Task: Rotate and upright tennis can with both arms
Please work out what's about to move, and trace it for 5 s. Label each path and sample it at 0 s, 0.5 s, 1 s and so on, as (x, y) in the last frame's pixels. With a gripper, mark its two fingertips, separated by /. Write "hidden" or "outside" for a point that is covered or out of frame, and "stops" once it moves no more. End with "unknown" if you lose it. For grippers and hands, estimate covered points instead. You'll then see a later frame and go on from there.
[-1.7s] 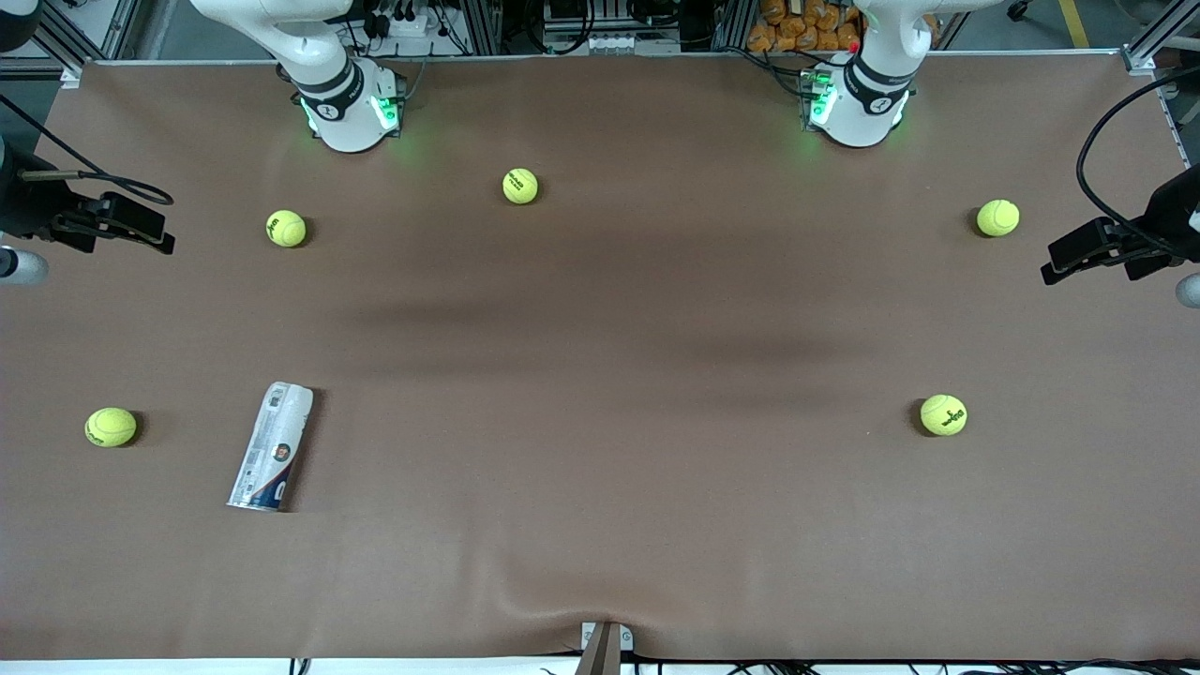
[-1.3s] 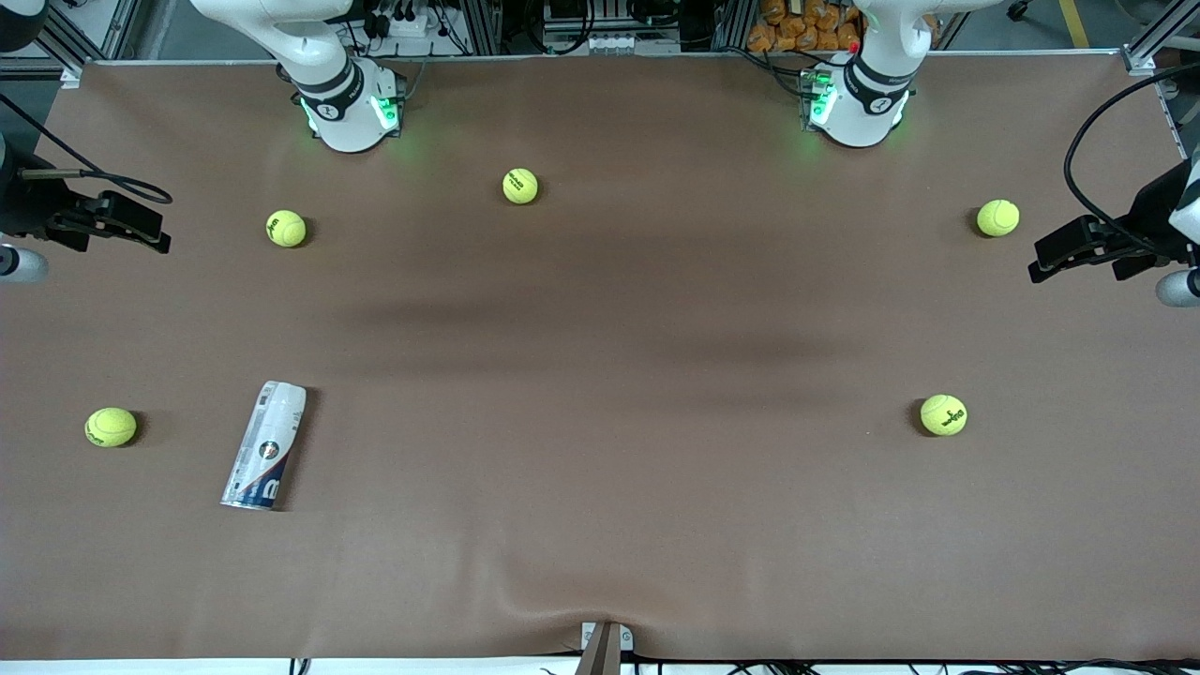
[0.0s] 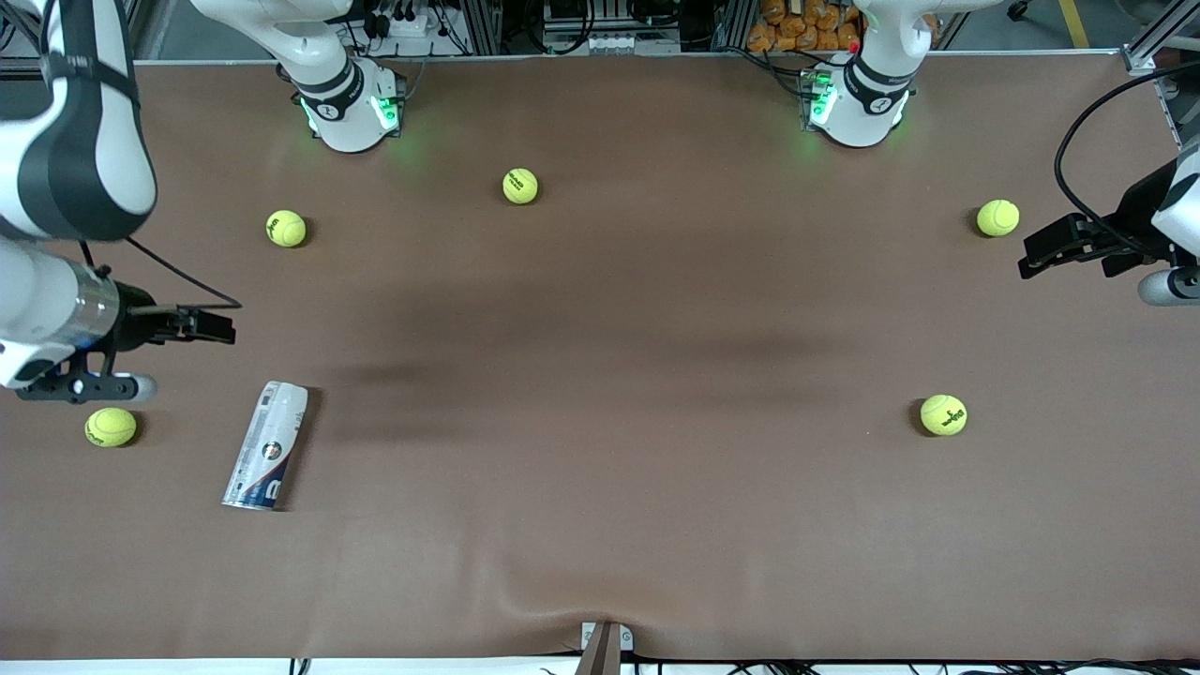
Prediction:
white and blue tennis can: (264, 444) (264, 444) (264, 444) (264, 444) (264, 444) (264, 444) (264, 444) (264, 444) (263, 448) (350, 435) (442, 421)
robot's right gripper: (163, 336)/(228, 336) (179, 371)/(238, 373) (201, 393)/(257, 395) (226, 436)/(278, 437) (221, 450)/(273, 449) (235, 453)/(284, 451) (242, 447)/(291, 445) (251, 445)/(290, 446) (258, 451)/(285, 451) (263, 458)/(295, 450) (373, 447)/(400, 424)

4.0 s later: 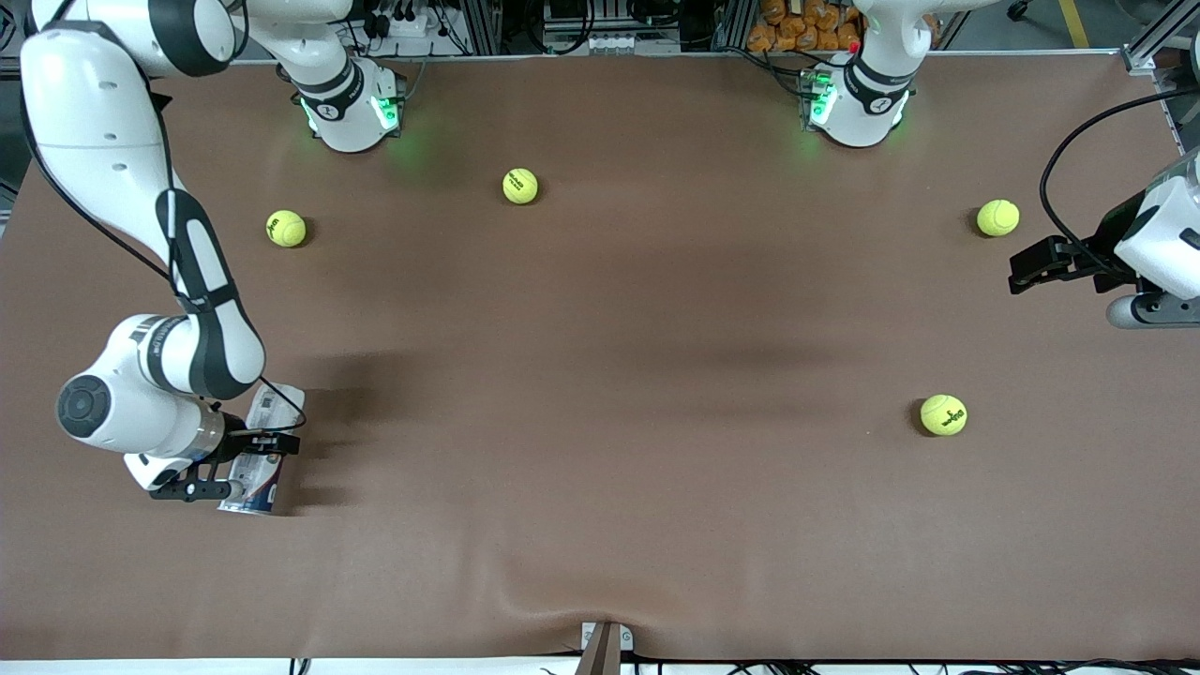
white and blue tennis can: (263, 448) (355, 434) (447, 421) (523, 397) (576, 361) (591, 360) (594, 365) (599, 367) stops
robot's left gripper: (1015, 288)/(1093, 286) (1006, 287)/(1084, 286) (1006, 287)/(1085, 286) (1006, 287)/(1085, 286) (1006, 287)/(1084, 286) (1006, 287)/(1084, 286) (1007, 288)/(1085, 287) (1000, 291)/(1077, 290) (982, 298)/(1054, 298) (981, 312)/(1032, 318) (897, 341)/(931, 346)
robot's right gripper: (257, 452)/(285, 451) (265, 458)/(298, 449) (380, 445)/(407, 422) (549, 376)/(562, 348) (610, 352)/(612, 325) (593, 385)/(592, 359) (597, 392)/(594, 358) (609, 388)/(603, 347) (612, 370)/(606, 327) (569, 369)/(575, 320) (369, 408)/(410, 355)

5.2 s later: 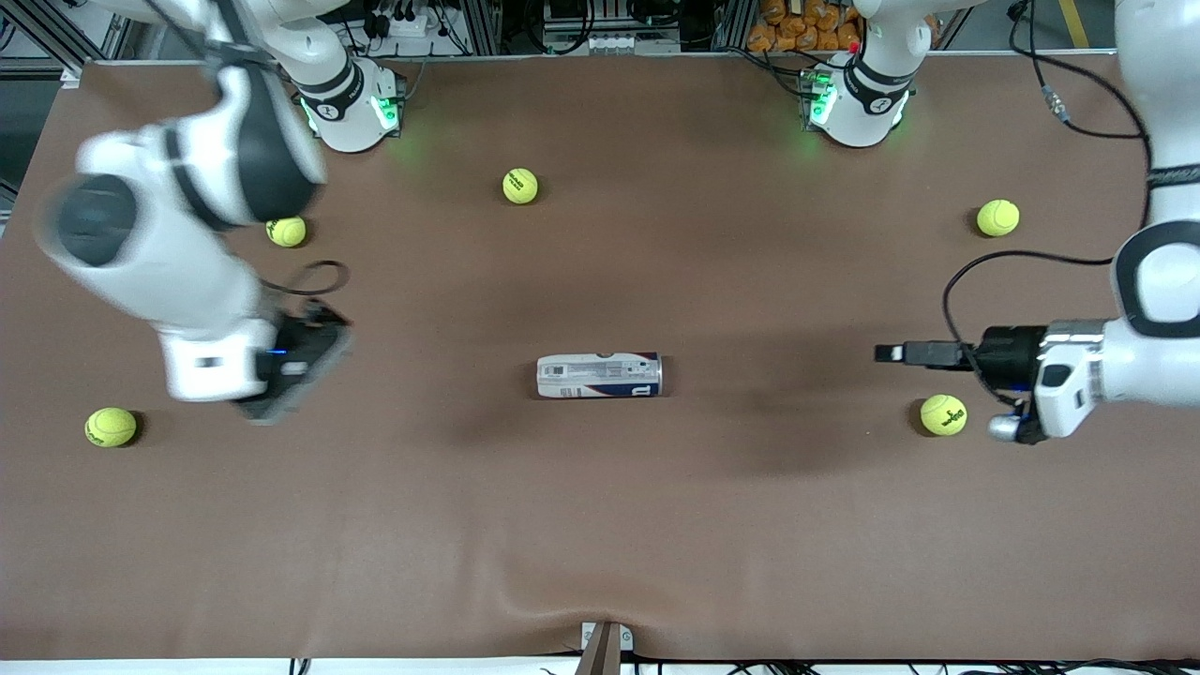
white and blue tennis can: (600, 375) (600, 377) (600, 379) (600, 379) (600, 379) (600, 379) (600, 380) (603, 387) (604, 371) (614, 359) (627, 353)
robot's left gripper: (876, 354)/(904, 357) (802, 360)/(832, 365) (750, 375)/(770, 375) (693, 367)/(713, 371) (672, 367)/(687, 371) (644, 368)/(661, 371) (632, 372)/(643, 374) (636, 387)/(637, 387) (619, 374)/(621, 373) (601, 355)/(604, 354) (640, 349)/(643, 348)
robot's right gripper: (292, 405)/(343, 353) (112, 335)/(179, 294) (49, 253)/(125, 236) outside/(75, 199) outside/(66, 179) outside/(69, 186) outside/(73, 208) outside/(76, 210) outside/(64, 214) stops

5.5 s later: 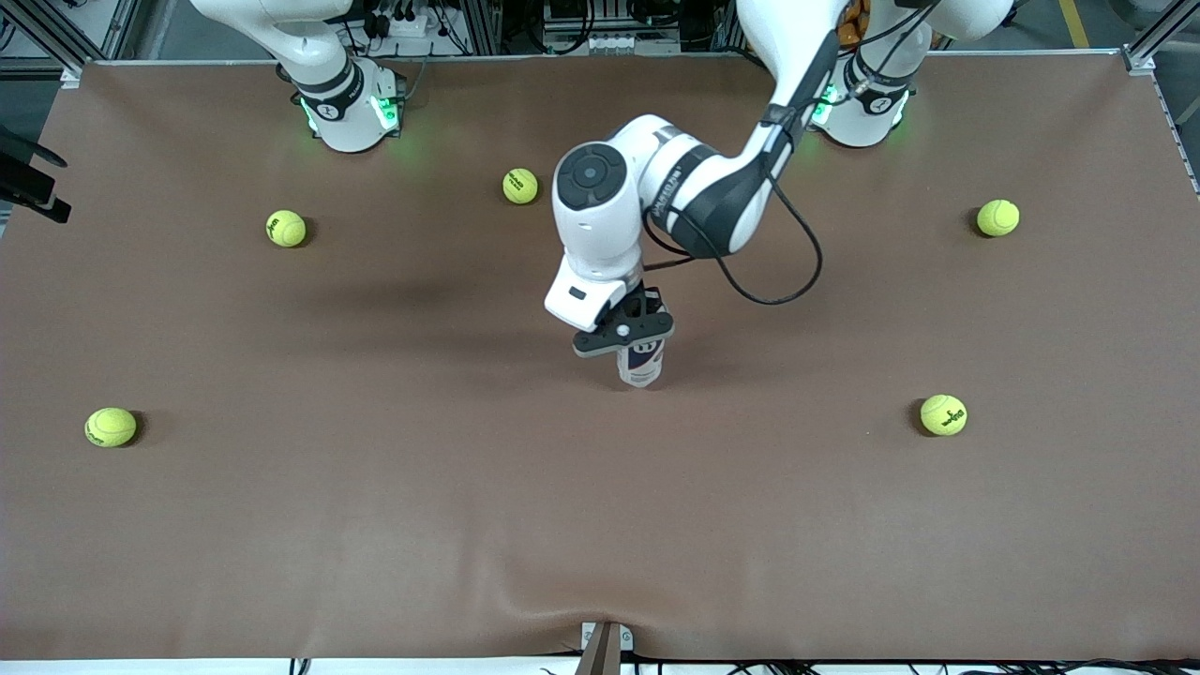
white and blue tennis can: (641, 349) (621, 355) (608, 359) stops
robot's left gripper: (615, 332)/(619, 331) (595, 341)/(599, 340) (590, 342)/(594, 342) (593, 344)/(596, 343) (586, 347)/(610, 341) (578, 349)/(618, 338) (584, 351)/(643, 334) (631, 346)/(693, 326) (803, 362)/(873, 349) (971, 359)/(1052, 355) (1042, 350)/(1116, 354)
robot's right gripper: outside/(64, 215) outside/(65, 215) outside/(66, 216) outside/(67, 217) outside/(66, 217) outside/(67, 219) outside/(75, 229) outside/(73, 236) outside/(70, 236) (2, 248)/(77, 261) outside/(53, 259)

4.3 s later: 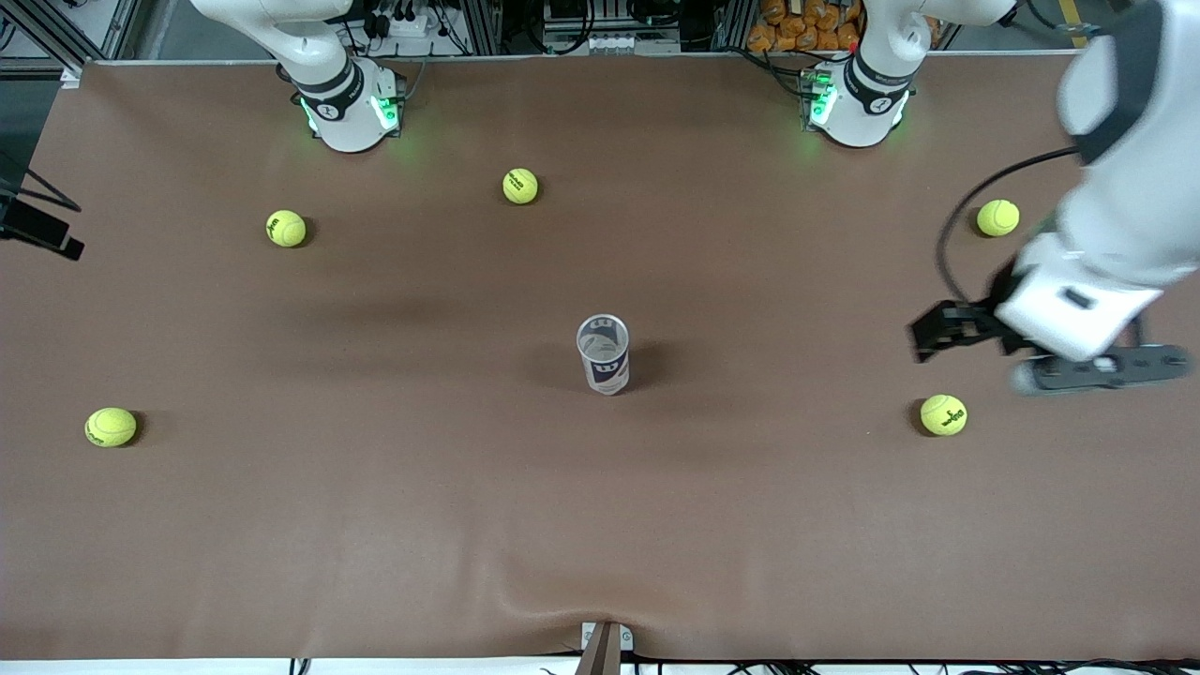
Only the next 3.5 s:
robot's left gripper: (919, 357)/(997, 349) (1045, 360)/(1123, 364) (1023, 327)/(1100, 333) (1025, 331)/(1104, 337) (1039, 281)/(1118, 285) (1034, 274)/(1113, 279) (1047, 268)/(1129, 273) (1045, 266)/(1126, 268)
robot's right gripper: (1, 239)/(76, 251) outside/(52, 258) outside/(53, 260) outside/(62, 259) stops

